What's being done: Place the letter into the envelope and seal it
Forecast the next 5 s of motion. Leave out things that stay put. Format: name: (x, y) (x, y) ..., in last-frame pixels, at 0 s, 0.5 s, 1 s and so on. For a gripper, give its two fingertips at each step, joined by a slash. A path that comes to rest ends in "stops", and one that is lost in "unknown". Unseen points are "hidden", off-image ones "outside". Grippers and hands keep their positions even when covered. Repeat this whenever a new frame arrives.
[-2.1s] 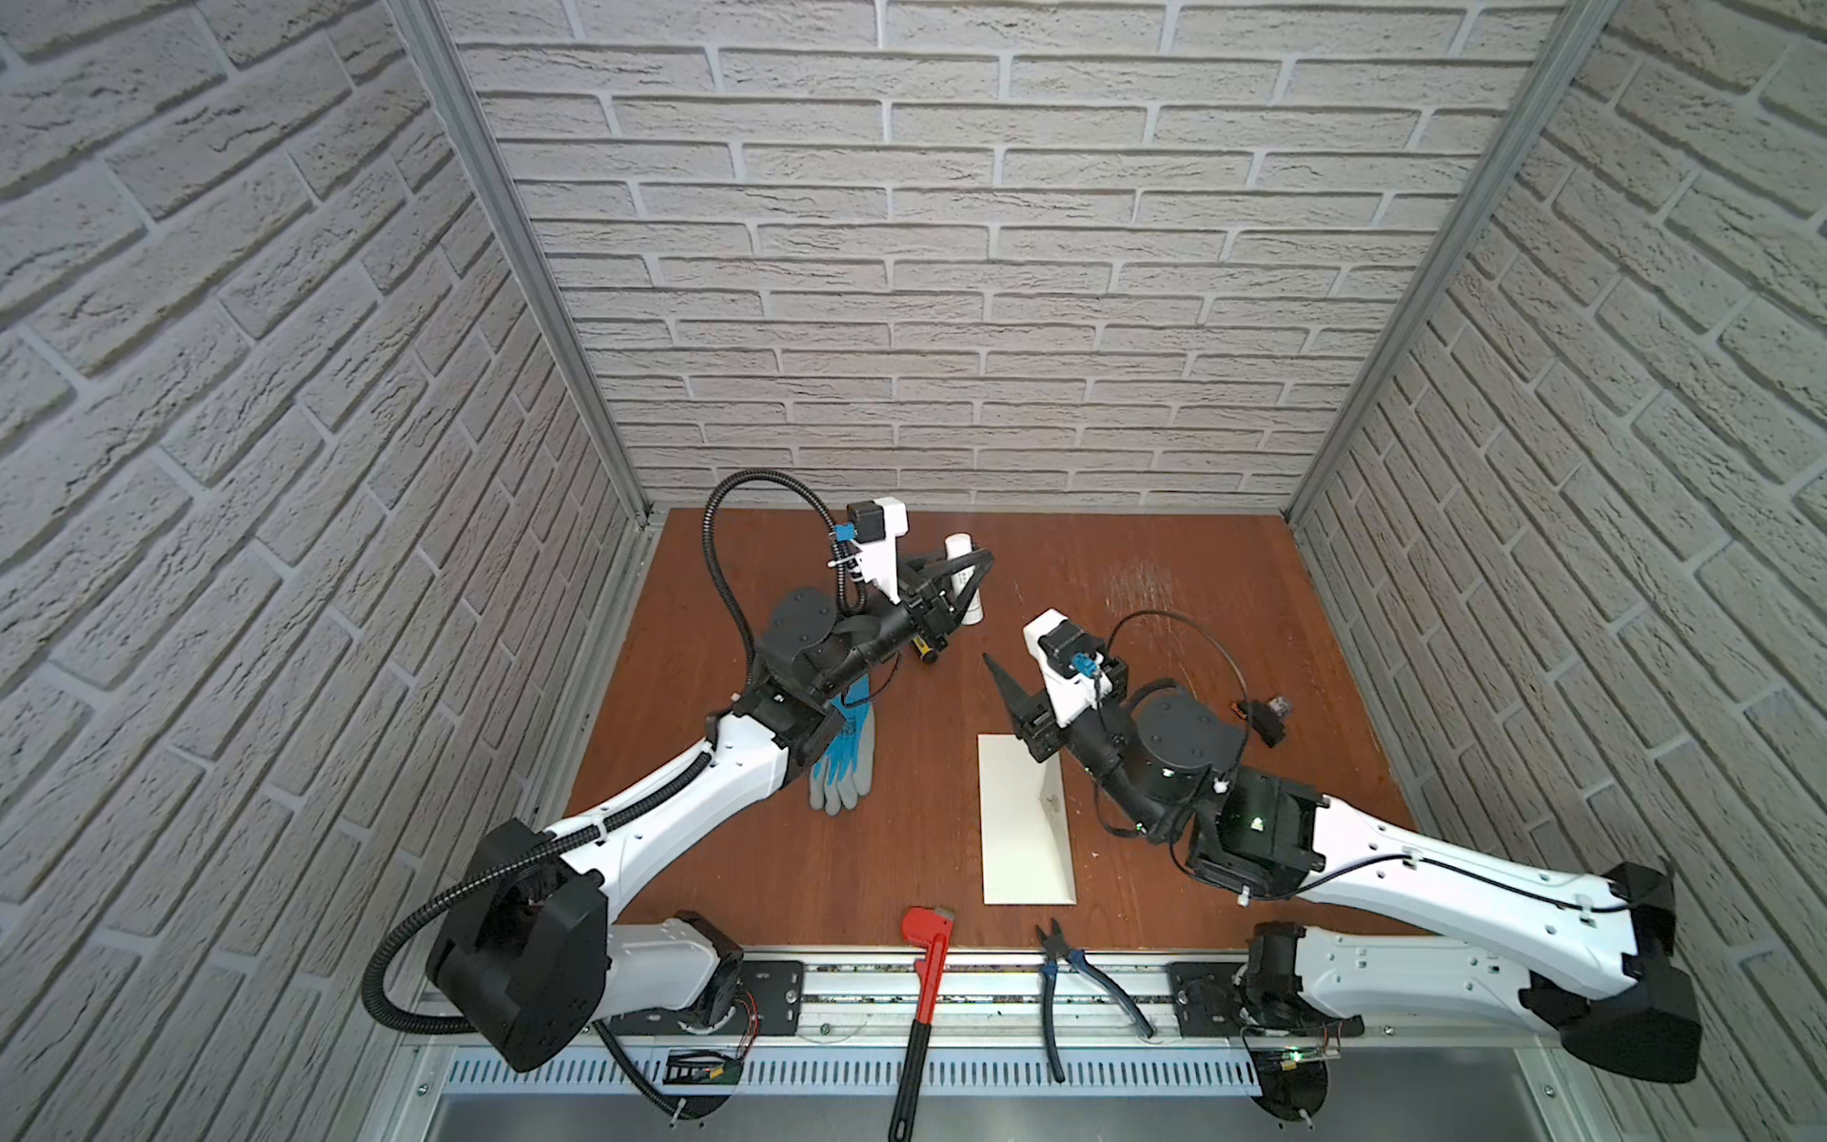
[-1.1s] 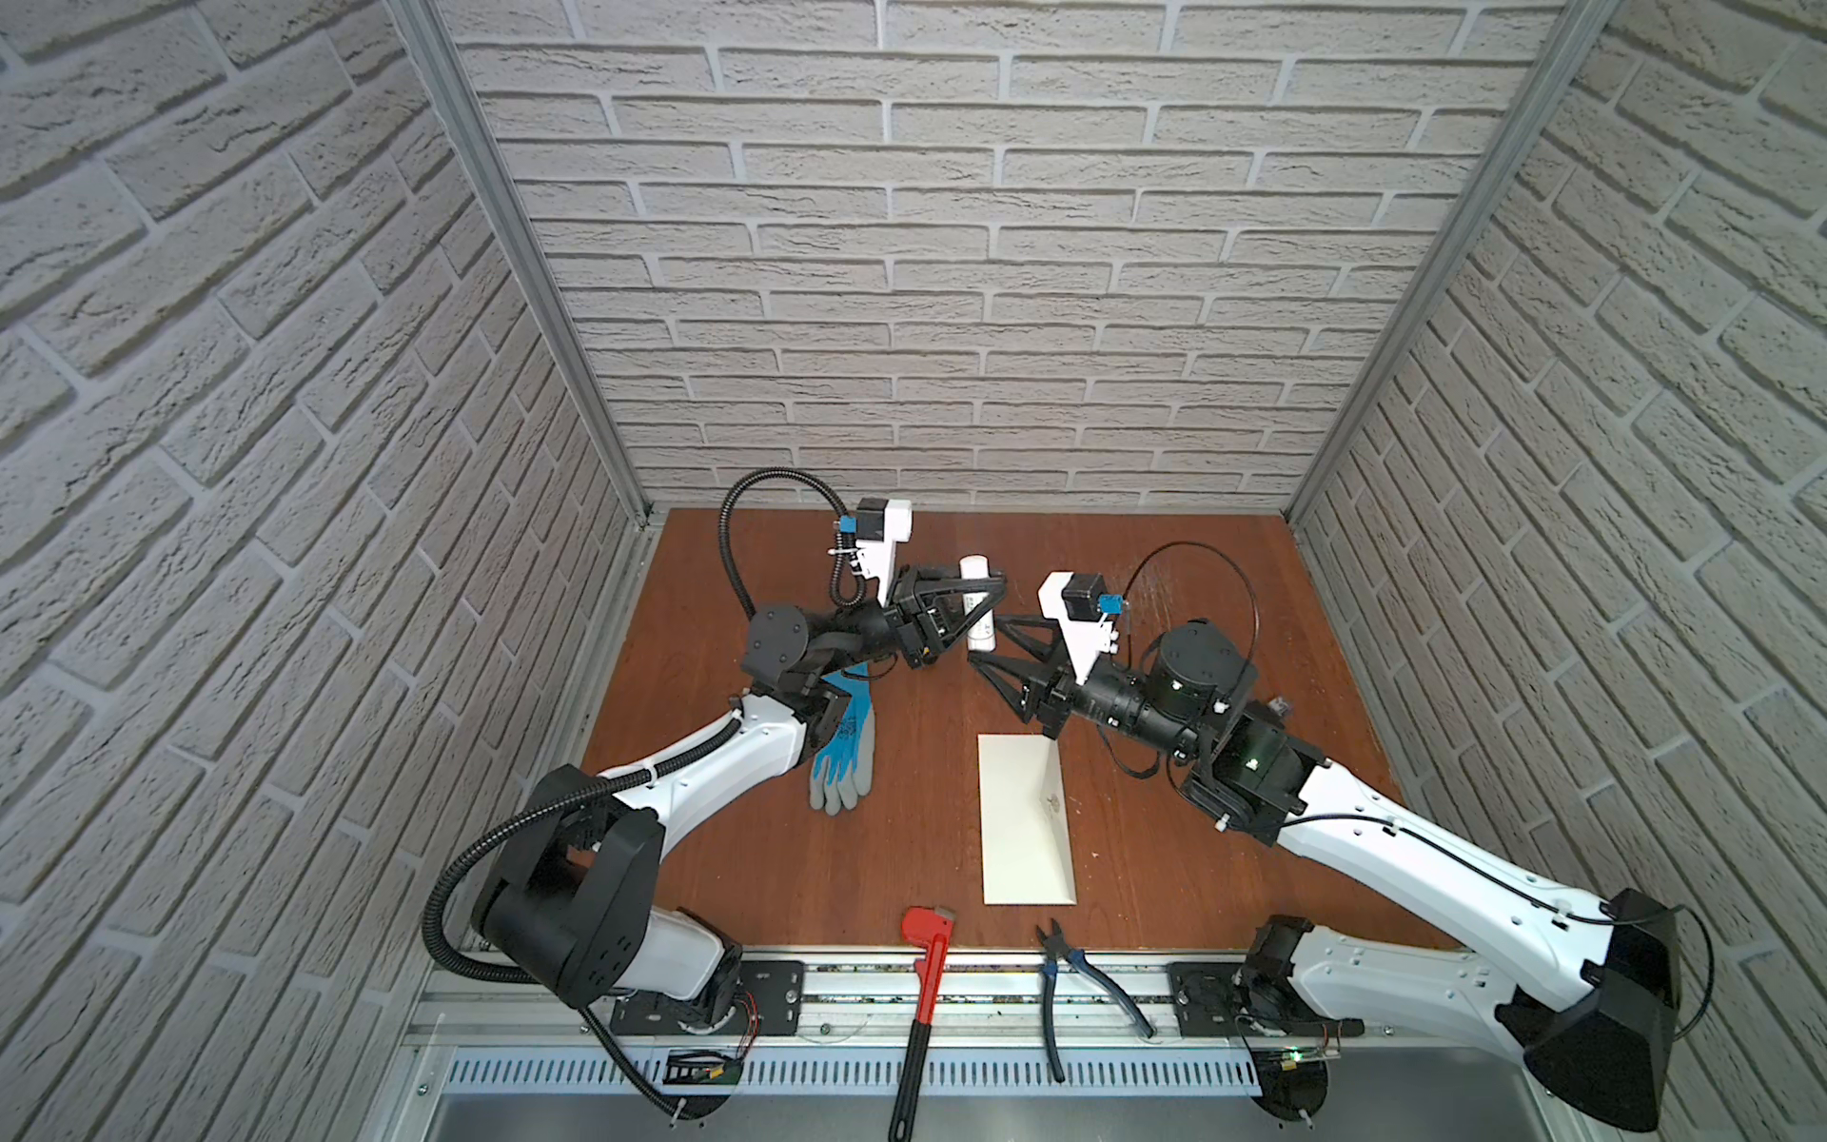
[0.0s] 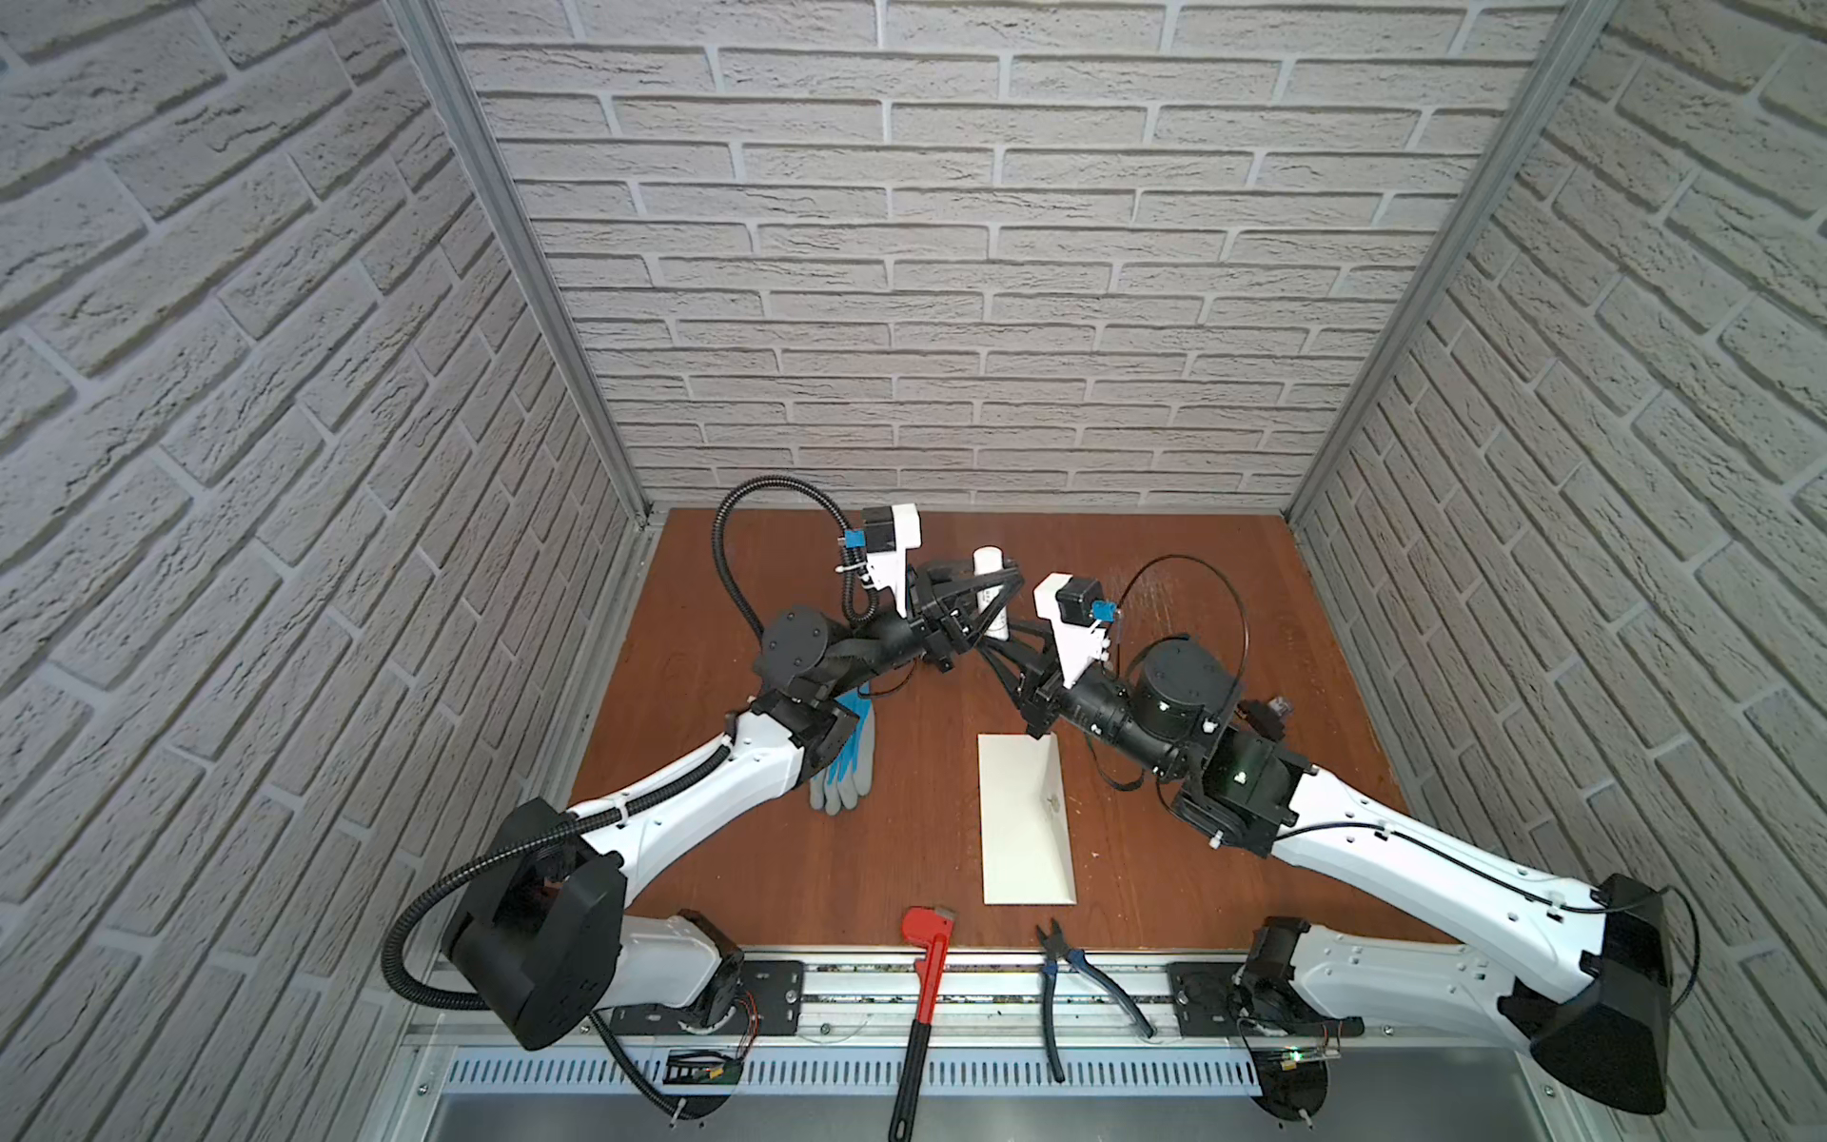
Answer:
white glue stick: (991, 594) (996, 583) (972, 577) (976, 586) (984, 594) (988, 596) (994, 603) (1001, 620) (1007, 632) (999, 619) (999, 614)
left gripper: (1019, 577)/(1008, 577) (1027, 563)/(1013, 563) (1004, 554)/(992, 557) (1006, 565)/(994, 566) (1016, 572)/(1002, 574) (1022, 575)/(1010, 576) (1027, 584)/(1015, 583) (1034, 601)/(1020, 598) (1038, 614)/(1024, 609) (1034, 599)/(1019, 596) (1036, 591)/(1022, 589)
right gripper: (979, 640)/(1002, 622) (982, 626)/(1005, 617) (977, 657)/(1016, 646) (967, 665)/(997, 642) (959, 669)/(986, 642) (969, 653)/(997, 633) (979, 651)/(1006, 636) (993, 665)/(1018, 649) (1004, 674)/(1027, 658) (996, 659)/(1019, 647) (994, 651)/(1019, 643)

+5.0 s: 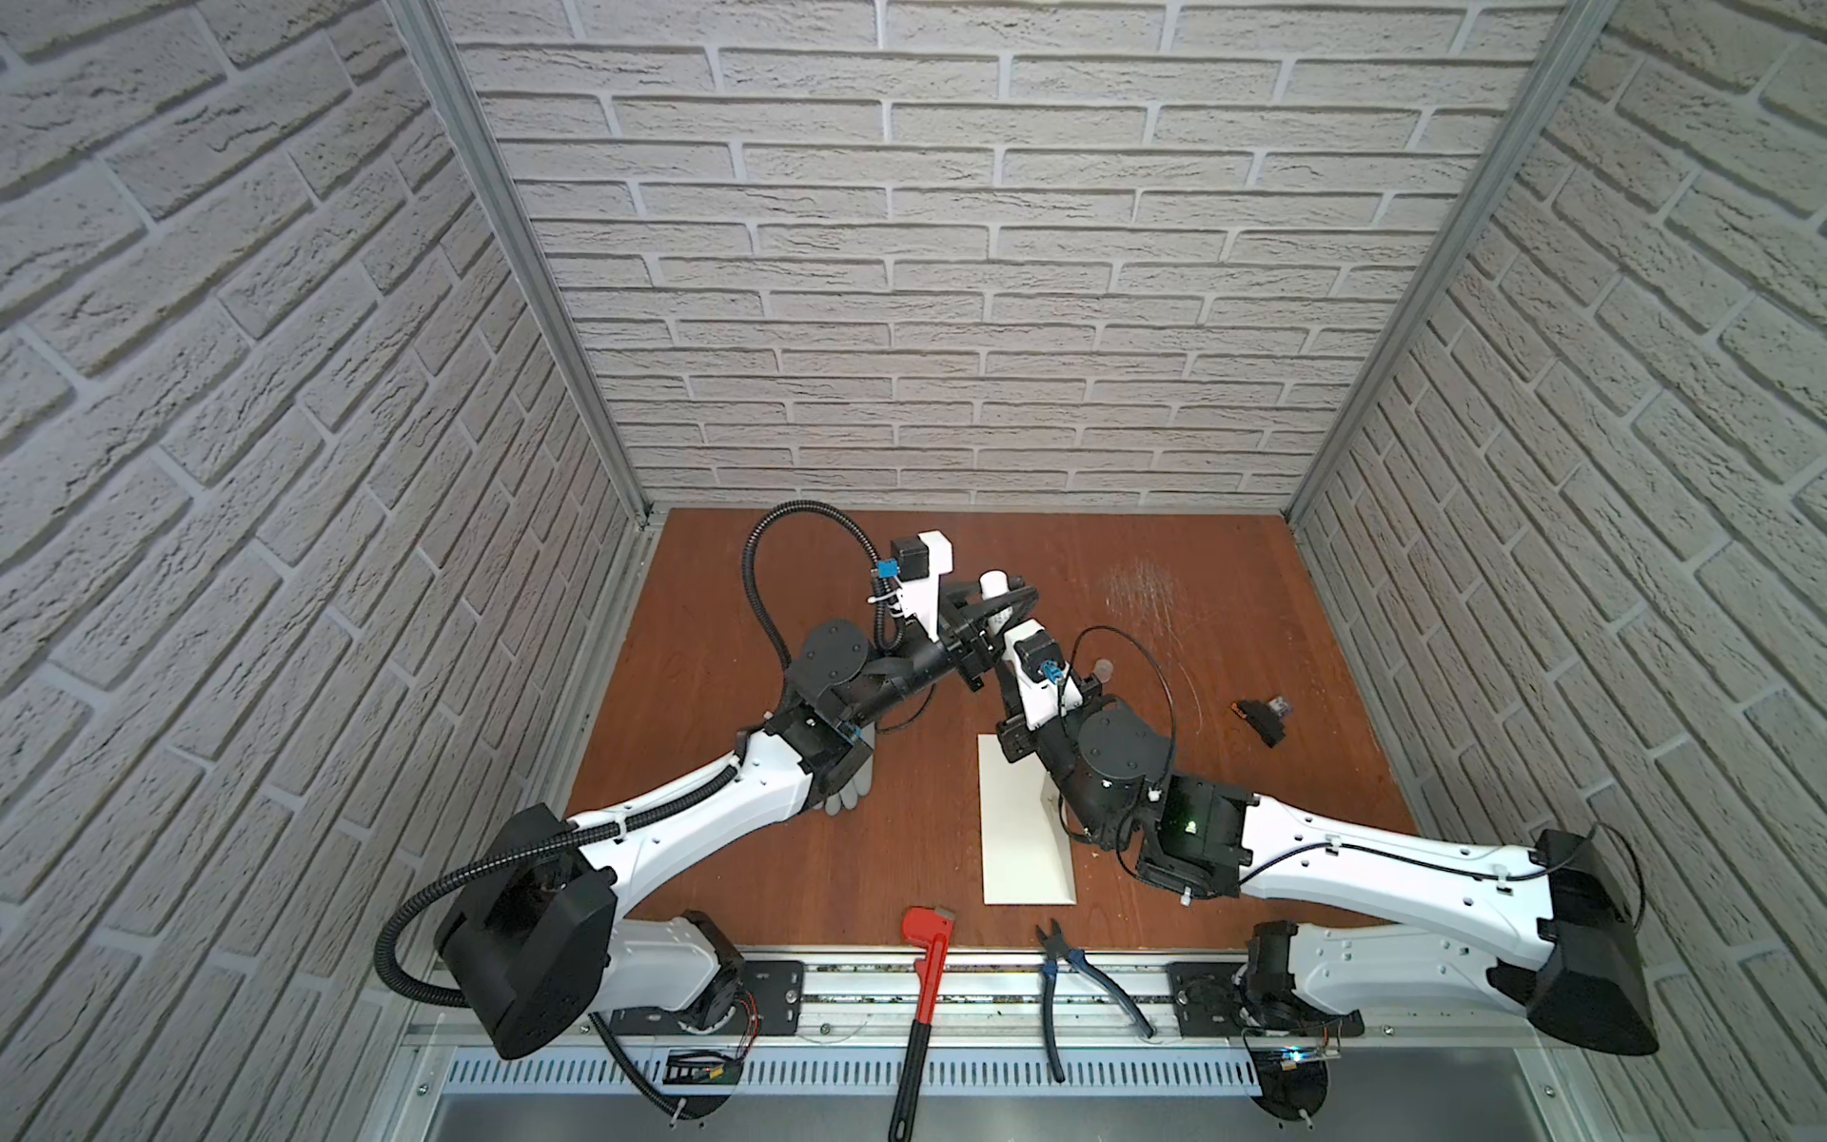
white glue stick: (999, 614) (911, 582) (928, 631) (947, 658) (957, 665) (959, 665) (958, 667) (956, 668) (952, 693) (959, 711) (965, 717)
small translucent cap: (1102, 671) (1102, 671) (1102, 671) (1102, 671) (1102, 671) (1102, 667) (1100, 650) (1099, 632) (1049, 658) (1011, 697) (996, 702)
left gripper: (1036, 591)/(1022, 588) (939, 560)/(919, 562) (959, 620)/(942, 614) (981, 658)/(961, 647) (991, 665)/(971, 654) (993, 665)/(973, 654) (992, 667)/(972, 655) (991, 668)/(971, 656) (988, 693)/(966, 679) (996, 714)/(976, 699) (1008, 719)/(985, 705)
right gripper: (993, 651)/(1019, 642) (973, 688)/(1016, 671) (1082, 631)/(1116, 631) (1085, 649)/(1124, 652) (1085, 654)/(1121, 657) (1088, 662)/(1116, 665) (1090, 645)/(1113, 650) (1093, 629)/(1111, 634) (1050, 662)/(1056, 652) (1013, 702)/(1016, 688) (999, 705)/(999, 691)

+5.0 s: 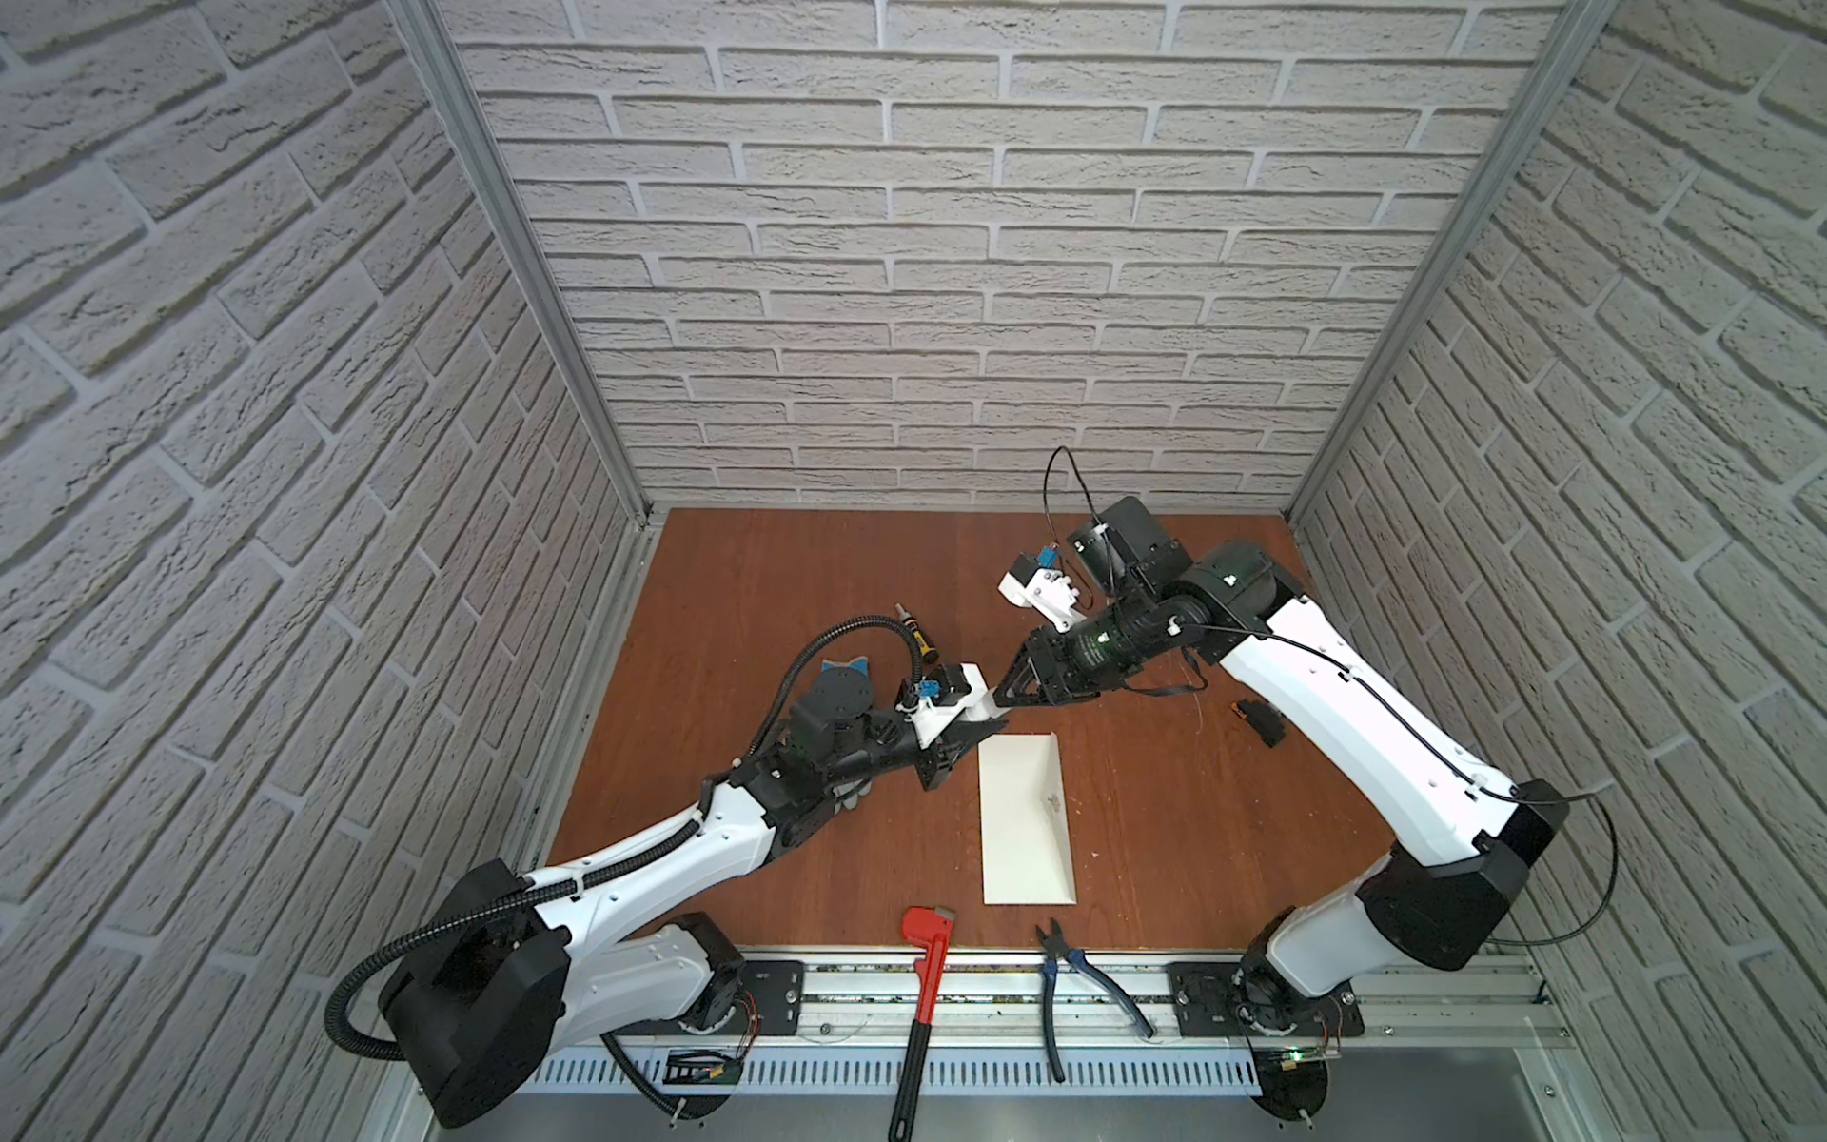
right gripper: (999, 705)/(999, 691) (999, 705)/(996, 691) (999, 705)/(996, 691) (999, 705)/(996, 691) (999, 699)/(988, 688) (999, 699)/(988, 685) (999, 699)/(988, 685) (999, 699)/(988, 685) (1005, 688)/(982, 665) stops

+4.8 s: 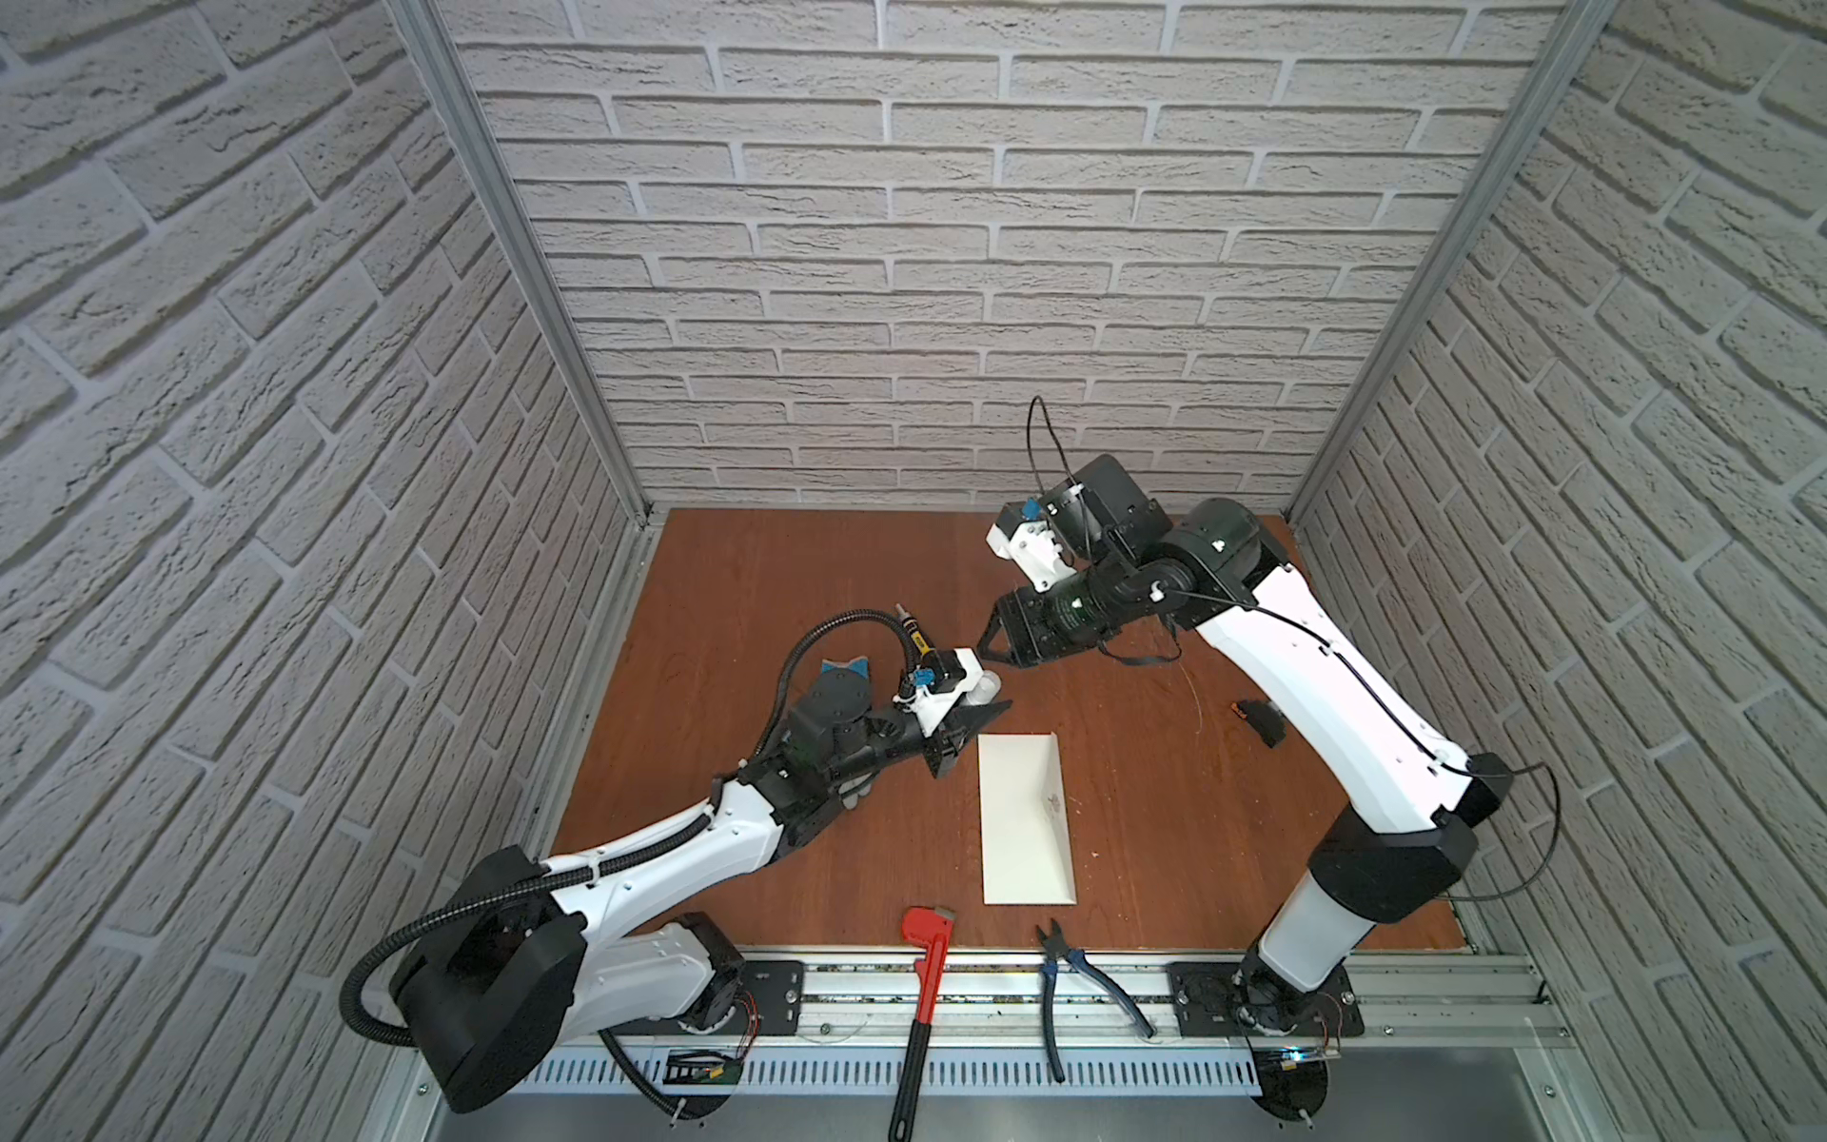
white glue stick: (968, 702) hidden hidden hidden (905, 808) stops
small translucent cap: (985, 688) hidden hidden hidden hidden hidden hidden hidden (908, 774) stops
left gripper: (1011, 702)/(985, 688) (975, 741)/(949, 730) (939, 780)/(914, 772) (913, 812)/(887, 807) (920, 814)/(892, 811) (923, 814)/(889, 811) (933, 792)/(896, 788) (932, 730)/(895, 725) (827, 702)/(789, 698) (756, 713)/(720, 707) (746, 693)/(714, 690)
right gripper: (996, 665)/(976, 651) (1018, 690)/(997, 670) (1039, 714)/(1017, 690) (1056, 734)/(1033, 705) (1061, 736)/(1037, 706) (1072, 738)/(1047, 706) (1086, 730)/(1060, 697) (1111, 719)/(1086, 684) (1164, 719)/(1138, 687) stops

